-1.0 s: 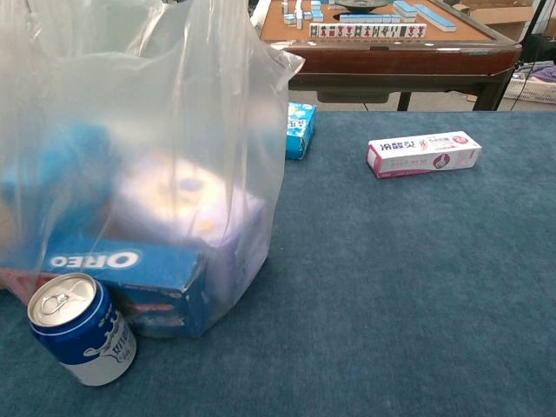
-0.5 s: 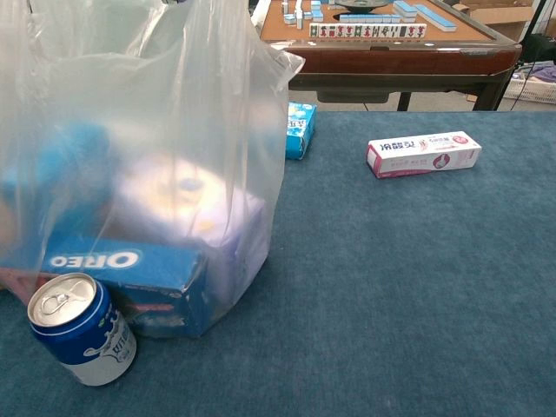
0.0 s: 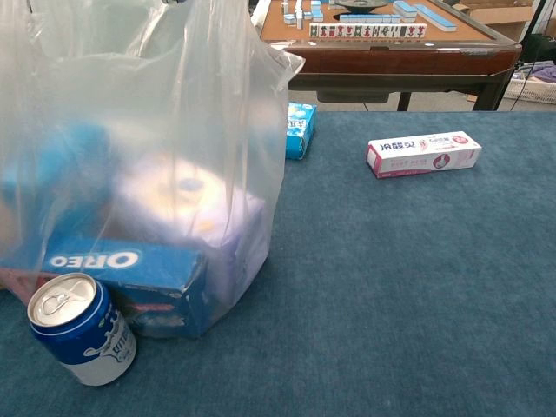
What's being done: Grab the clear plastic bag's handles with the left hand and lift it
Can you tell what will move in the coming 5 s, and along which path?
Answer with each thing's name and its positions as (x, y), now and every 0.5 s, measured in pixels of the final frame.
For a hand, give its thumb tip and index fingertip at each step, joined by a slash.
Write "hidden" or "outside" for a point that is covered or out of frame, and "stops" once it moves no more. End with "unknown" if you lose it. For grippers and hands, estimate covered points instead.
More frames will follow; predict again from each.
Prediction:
clear plastic bag with groceries: (139, 165) (139, 165) (139, 165) (139, 165) (143, 170) (153, 175) (173, 178) (197, 184) (207, 196) (213, 199) (196, 194)
left robot hand: outside outside outside outside (113, 0)/(174, 0) (165, 0)/(221, 0) (227, 0)/(288, 2) (281, 0)/(344, 12) (319, 0)/(385, 15) (338, 0)/(409, 10) (301, 0)/(363, 0)

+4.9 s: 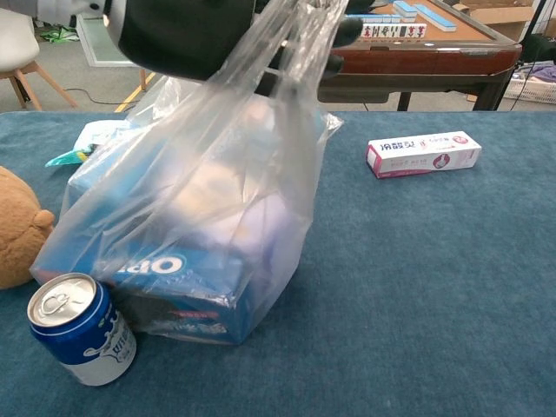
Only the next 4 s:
clear plastic bag with groceries: (198, 195) (189, 193) (216, 186) (216, 183) (223, 181) (227, 178) (225, 183) (213, 180) (253, 153)
left robot hand: (308, 0)/(372, 0) (274, 0)/(330, 0) (330, 0)/(398, 0) (326, 0)/(382, 0) (326, 0)/(388, 0) (248, 0)/(287, 0) (230, 0)/(268, 0) outside outside

